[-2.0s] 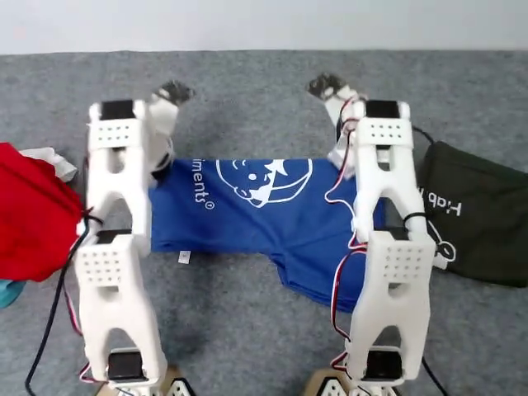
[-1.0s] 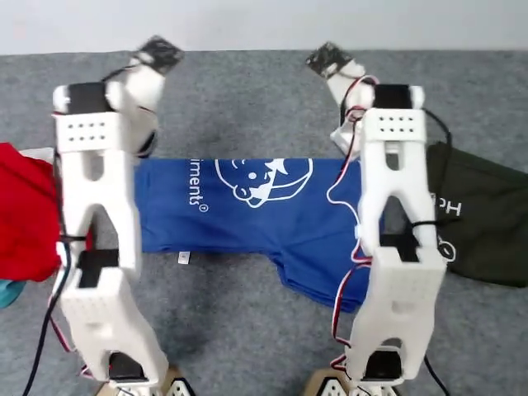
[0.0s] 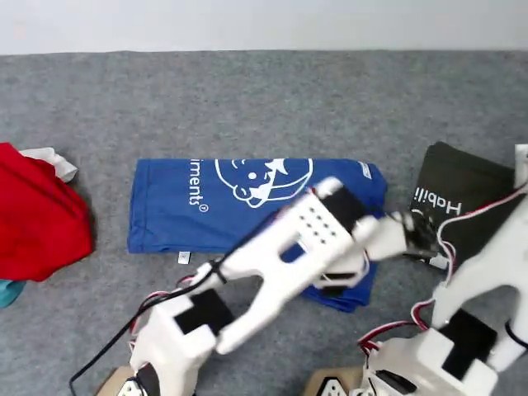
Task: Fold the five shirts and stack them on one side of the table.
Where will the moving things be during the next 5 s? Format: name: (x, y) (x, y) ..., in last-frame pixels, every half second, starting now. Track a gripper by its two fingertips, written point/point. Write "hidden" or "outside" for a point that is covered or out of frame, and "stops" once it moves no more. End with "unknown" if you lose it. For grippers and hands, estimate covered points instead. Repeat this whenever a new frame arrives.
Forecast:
blue shirt with bear print: (266, 219) (266, 218) (265, 217) (262, 212) (257, 204) stops
left gripper: (312, 287)/(318, 290) (316, 286)/(322, 289) (321, 286)/(325, 288) (319, 263)/(322, 265) (307, 215)/(311, 218) (294, 206)/(300, 211) (289, 215)/(296, 220) (273, 217)/(280, 222) (292, 208)/(299, 213) (326, 234)/(332, 239) (267, 200)/(276, 204)

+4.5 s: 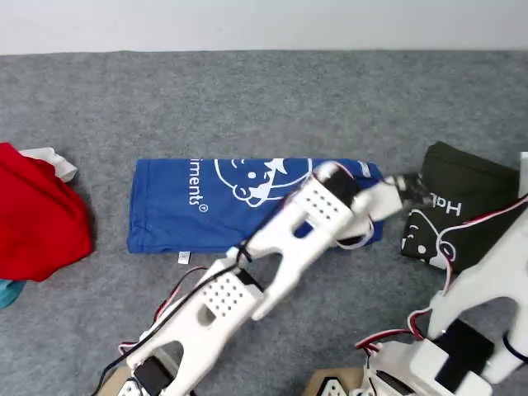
blue shirt with bear print: (257, 205) (257, 205) (257, 205) (257, 205) (257, 205) (255, 201) (226, 194) (233, 193) (252, 192) (270, 193) (285, 196)
left gripper: (326, 234)/(332, 239) (267, 200)/(276, 204) (208, 166)/(221, 169) (120, 184)/(153, 189) (122, 205)/(156, 209) (142, 205)/(155, 205) (119, 188)/(125, 187) (162, 183)/(167, 183) (224, 182)/(229, 183) (269, 186)/(274, 187) (298, 190)/(303, 193)
right gripper: outside outside outside outside (512, 261)/(520, 264) (510, 262)/(518, 265) (510, 265)/(518, 268) (510, 266)/(518, 269) (510, 266)/(518, 269) (507, 268)/(515, 271) (505, 269)/(513, 272)

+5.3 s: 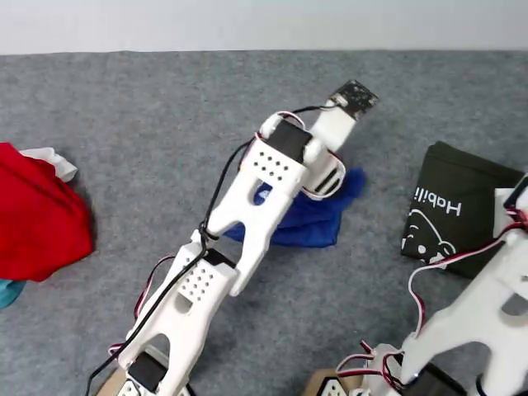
blue shirt with bear print: (292, 199) (292, 199) (292, 200) (295, 215) (295, 215) (295, 215) (295, 215) (295, 215) (295, 215) (294, 213) (285, 208)
left gripper: (304, 191)/(311, 196) (261, 171)/(267, 175) (259, 206)/(265, 210) (311, 250)/(317, 254) (258, 208)/(264, 211) (206, 216)/(212, 218) (154, 258)/(161, 259) (110, 294)/(116, 294) (97, 301)/(103, 301) stops
right gripper: (505, 269)/(513, 272) (503, 271)/(512, 274) (500, 272)/(508, 276) (498, 274)/(507, 277) (475, 264)/(484, 266) (442, 253)/(450, 254) (402, 243)/(409, 242) (360, 227)/(367, 225) (315, 198)/(321, 195) (278, 190)/(285, 187) (256, 185)/(262, 181)

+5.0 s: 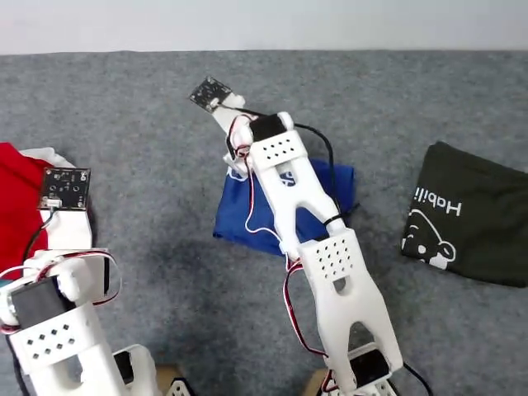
right gripper: (256, 185)/(262, 181) (283, 174)/(290, 171) (329, 171)/(337, 169) (338, 172)/(354, 171) (334, 179)/(355, 178) (336, 178)/(352, 177) (341, 170)/(350, 168) (341, 172)/(354, 170) (337, 175)/(356, 172) (306, 196)/(325, 192) (284, 223)/(301, 217)

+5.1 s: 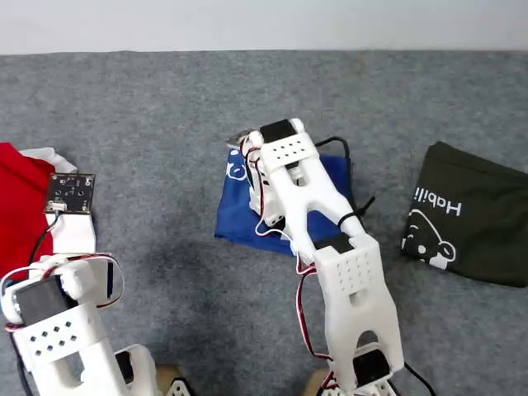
blue shirt with bear print: (285, 204) (285, 205) (285, 205) (285, 205) (285, 205) (285, 206) (300, 205) (311, 197) (312, 183) stops
right gripper: (280, 229)/(296, 222) (262, 219)/(280, 212) (256, 226)/(274, 218) (304, 194)/(339, 190) (300, 199)/(348, 196) (307, 211)/(336, 207) (332, 204)/(346, 200) (348, 190)/(357, 185) (350, 176)/(356, 169) (345, 167)/(370, 151) (332, 171)/(364, 167)

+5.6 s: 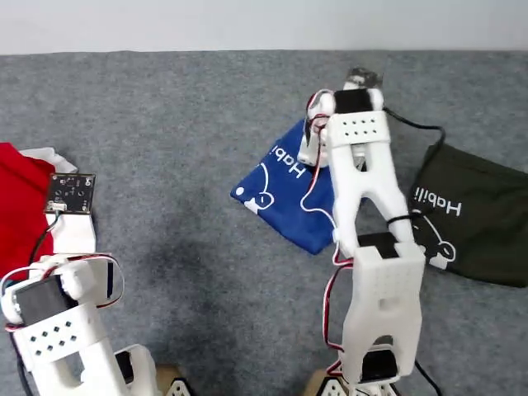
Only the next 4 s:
blue shirt with bear print: (312, 182) (312, 182) (311, 182) (321, 176) (358, 170) (408, 177) (451, 181) (461, 197) (471, 213)
right gripper: (316, 176)/(356, 186) (309, 195)/(350, 200) (316, 195)/(338, 198) (333, 185)/(344, 187) (370, 175)/(380, 175) (418, 184)/(427, 183) (465, 196)/(474, 194) (485, 205)/(496, 205) (505, 214)/(517, 215)

